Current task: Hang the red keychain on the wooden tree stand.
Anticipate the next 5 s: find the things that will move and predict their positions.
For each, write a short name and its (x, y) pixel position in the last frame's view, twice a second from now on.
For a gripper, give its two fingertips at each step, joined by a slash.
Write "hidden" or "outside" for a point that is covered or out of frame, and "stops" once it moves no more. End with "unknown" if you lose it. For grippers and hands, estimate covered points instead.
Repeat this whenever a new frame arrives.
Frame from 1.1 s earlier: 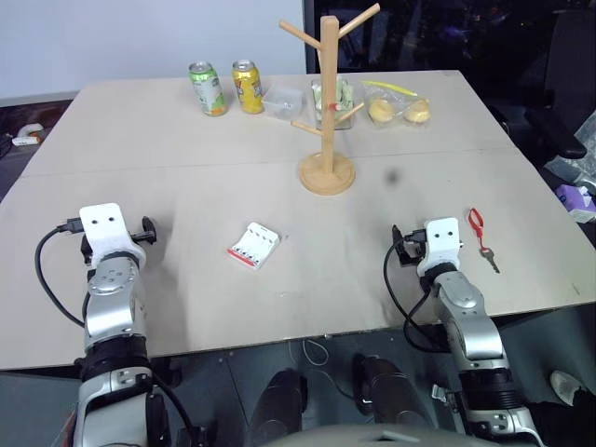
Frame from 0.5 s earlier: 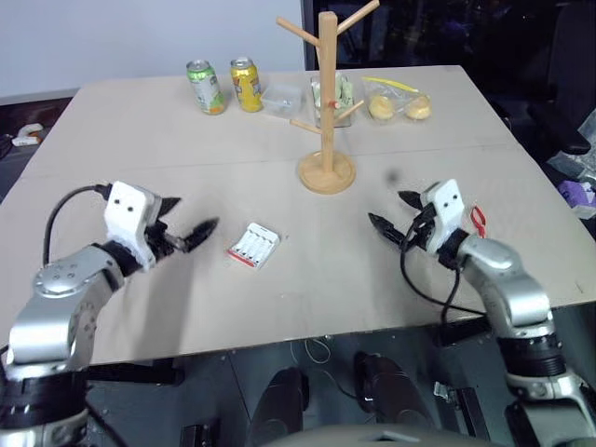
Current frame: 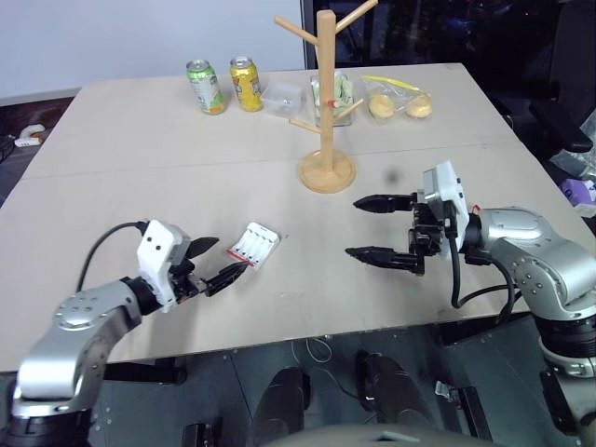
white battery charger with red stripe: (253, 245) (257, 243) (256, 238) (220, 220) (121, 188) (107, 205) (106, 208) stops
left gripper: (220, 239)/(249, 264) (235, 243)/(264, 264) (240, 236)/(269, 256) (202, 222)/(233, 234) (101, 198)/(141, 194) (128, 203)/(163, 205) (222, 182)/(248, 203) (304, 167)/(321, 203) (319, 179)/(333, 217) (330, 190)/(342, 229) (328, 194)/(339, 233)
right gripper: (345, 250)/(353, 204) (339, 253)/(346, 202) (339, 251)/(348, 200) (324, 234)/(337, 181) (298, 222)/(313, 167) (325, 219)/(348, 174) (406, 222)/(445, 199) (478, 222)/(528, 219) (469, 227)/(511, 222) (464, 231)/(496, 225) (477, 228)/(483, 225)

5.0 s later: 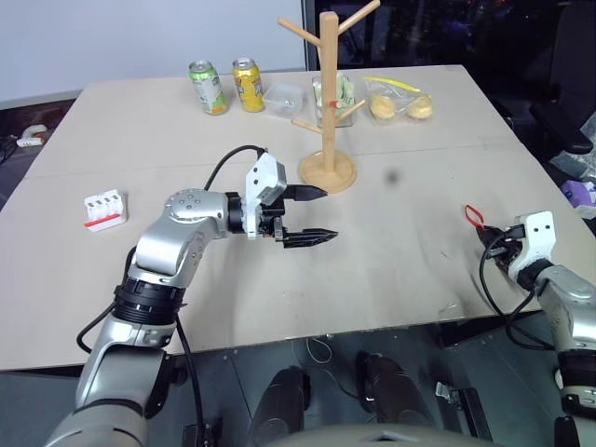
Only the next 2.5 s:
red keychain with key: (482, 231) (397, 164) (358, 113) (337, 122) (329, 121) (326, 123)
left gripper: (328, 194)/(339, 233) (298, 163)/(316, 198) (259, 128)/(286, 154) (260, 127)/(288, 154) (261, 130)/(288, 159) (263, 139)/(288, 170)
right gripper: (477, 228)/(483, 225) (398, 166)/(404, 162) (360, 115)/(366, 111) (339, 128)/(346, 124) (341, 150)/(361, 135) (366, 176)/(397, 152)

